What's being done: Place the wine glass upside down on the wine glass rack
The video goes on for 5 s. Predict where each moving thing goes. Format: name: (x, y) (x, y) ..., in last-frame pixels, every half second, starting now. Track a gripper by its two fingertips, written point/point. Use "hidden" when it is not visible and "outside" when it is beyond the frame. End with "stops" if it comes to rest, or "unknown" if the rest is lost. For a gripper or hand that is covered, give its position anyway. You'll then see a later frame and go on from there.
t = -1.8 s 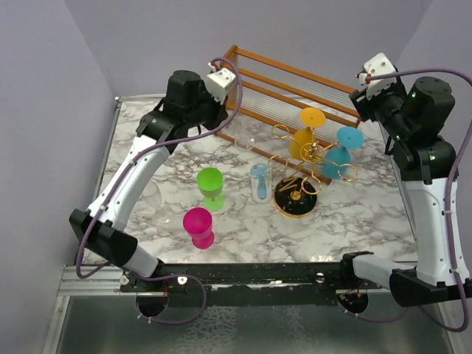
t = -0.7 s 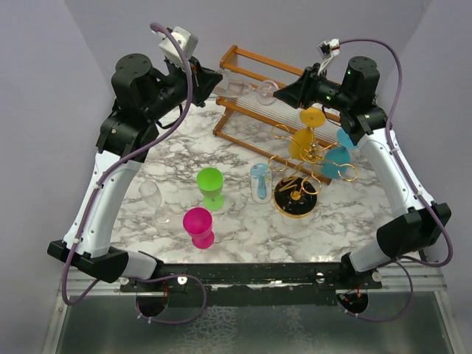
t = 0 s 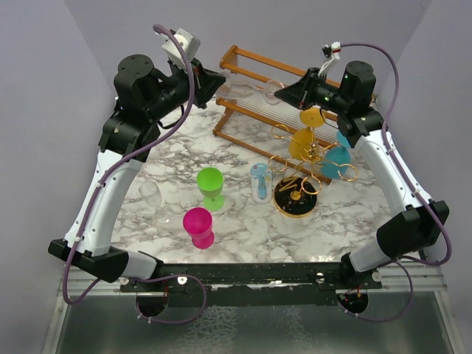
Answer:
clear wine glass: (246, 88) (249, 83) (252, 94) (261, 124) (271, 133) (282, 142) (285, 147) (288, 149) stops
robot's left gripper: (224, 76)/(225, 77) (199, 79)/(220, 93) (164, 87)/(196, 107) (164, 89)/(194, 109) (164, 89)/(194, 109) (164, 90)/(195, 110) (166, 91)/(196, 111) stops
robot's right gripper: (275, 94)/(276, 94) (288, 77)/(290, 76) (287, 70)/(288, 68) (279, 90)/(280, 88) (284, 104)/(284, 102) (290, 111)/(290, 109) (295, 114)/(295, 112) (298, 117)/(298, 115) (297, 119)/(297, 116) (295, 121)/(295, 118) (291, 121)/(291, 118)

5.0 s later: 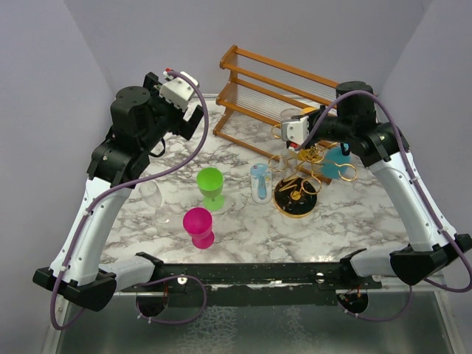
clear wine glass: (289, 150) (288, 151) (285, 153) (282, 153) (279, 153) (277, 153) (277, 151) stops
robot's left gripper: (168, 92)/(197, 112) (169, 92)/(198, 112) (169, 92)/(198, 113) (171, 92)/(199, 113) (171, 92)/(200, 113) (172, 94)/(200, 115) (172, 96)/(200, 117) (169, 104)/(196, 125) (150, 124)/(177, 142) (138, 145)/(165, 159) (183, 154)/(200, 167)
robot's right gripper: (291, 121)/(291, 118) (289, 122)/(289, 120) (285, 125)/(285, 123) (281, 128)/(281, 125) (279, 135)/(278, 128) (278, 138)/(276, 128) (276, 143)/(274, 131) (273, 143)/(271, 126) (285, 142)/(289, 115) (295, 143)/(306, 116) (307, 137)/(321, 112)

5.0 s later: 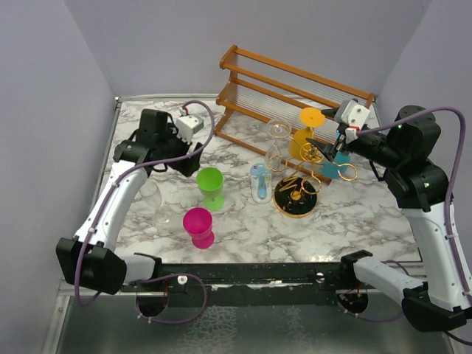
green wine glass: (211, 188) (211, 188) (211, 185) (212, 172) (207, 129) (228, 105) (243, 98) (245, 98) (248, 99) (253, 96) (267, 120)
robot's left gripper: (182, 154)/(199, 167) (199, 159)/(209, 169) (204, 168)/(208, 172) (207, 158)/(207, 158) (194, 117)/(194, 117) (208, 94)/(208, 94) (221, 85)/(221, 85) (223, 85)/(224, 86) (226, 86)/(226, 87) (216, 88)/(226, 98) (187, 85)/(211, 104)
robot's right gripper: (307, 137)/(321, 112) (307, 138)/(320, 113) (306, 139)/(319, 114) (307, 138)/(321, 114) (307, 133)/(320, 111) (290, 119)/(295, 111) (280, 108)/(283, 105) (277, 104)/(280, 102) (278, 101)/(279, 100) (285, 94)/(285, 94) (298, 90)/(299, 88)

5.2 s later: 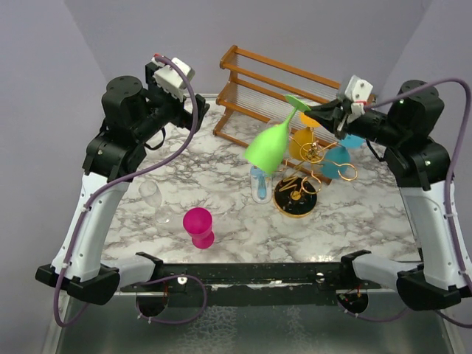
green wine glass: (274, 139) (304, 201) (316, 202) (324, 198) (322, 188) (327, 187) (332, 187) (336, 189) (342, 189) (343, 185) (344, 181)
robot's left gripper: (180, 85)/(209, 105) (182, 90)/(210, 109) (181, 90)/(209, 109) (182, 92)/(210, 111) (184, 92)/(211, 111) (186, 92)/(212, 112) (187, 93)/(213, 113) (188, 95)/(213, 115) (188, 96)/(213, 116) stops
robot's right gripper: (305, 111)/(306, 109) (331, 166)/(332, 164) (349, 185)/(349, 183) (348, 173)/(349, 172) (344, 162)/(345, 160) (351, 162)/(352, 160) (356, 164)/(356, 162) (359, 167)/(360, 164) (358, 170)/(361, 164) (355, 175)/(360, 167) (351, 180)/(357, 169)

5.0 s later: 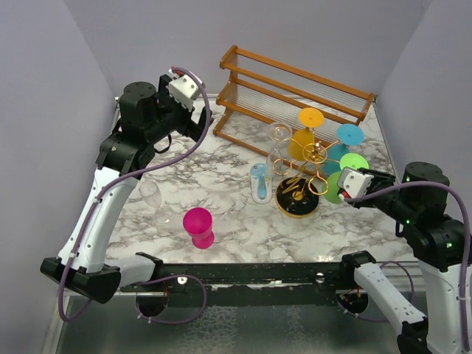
pink wine glass: (199, 227) (199, 227) (199, 227) (199, 227) (199, 227) (203, 195) (208, 155) (220, 117) (237, 81) (250, 79) (254, 82)
robot's left gripper: (188, 98)/(213, 119) (190, 113)/(211, 135) (192, 164)/(202, 190) (193, 194)/(198, 214) (199, 204)/(201, 216) (205, 208)/(205, 208) (210, 154)/(211, 155) (202, 83)/(203, 83) (220, 61)/(221, 62) (234, 67)/(234, 68) (237, 70)/(238, 71)
robot's right gripper: (351, 180)/(357, 169) (350, 162)/(358, 150) (331, 123)/(345, 109) (329, 112)/(345, 97) (327, 114)/(343, 99) (327, 114)/(343, 100) (323, 88)/(339, 73) (302, 69)/(315, 59) (278, 84)/(284, 78) (275, 85)/(280, 82) (276, 82)/(277, 82)

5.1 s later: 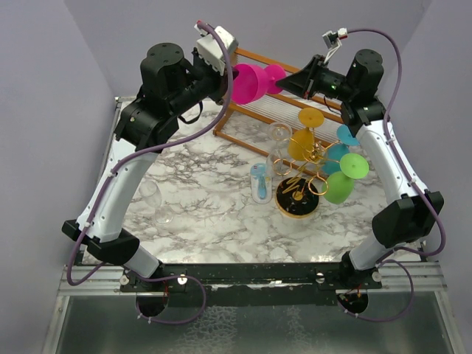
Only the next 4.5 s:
pink wine glass: (254, 83) (260, 86) (268, 113) (263, 162) (271, 175) (271, 177) (280, 189) (291, 195) (298, 197) (298, 200)
robot's left gripper: (238, 71)/(239, 71) (217, 74)/(238, 92) (169, 62)/(204, 82) (168, 76)/(200, 92) (154, 82)/(185, 92) (154, 84)/(183, 93) (156, 86)/(186, 96) stops
robot's right gripper: (276, 82)/(277, 82) (287, 76)/(288, 76) (298, 87)/(299, 85) (282, 128)/(282, 126) (292, 140)/(292, 138) (291, 144)/(292, 142) (300, 152)/(300, 150) (311, 160)/(311, 158) (317, 160)/(317, 158) (310, 167)/(310, 166)

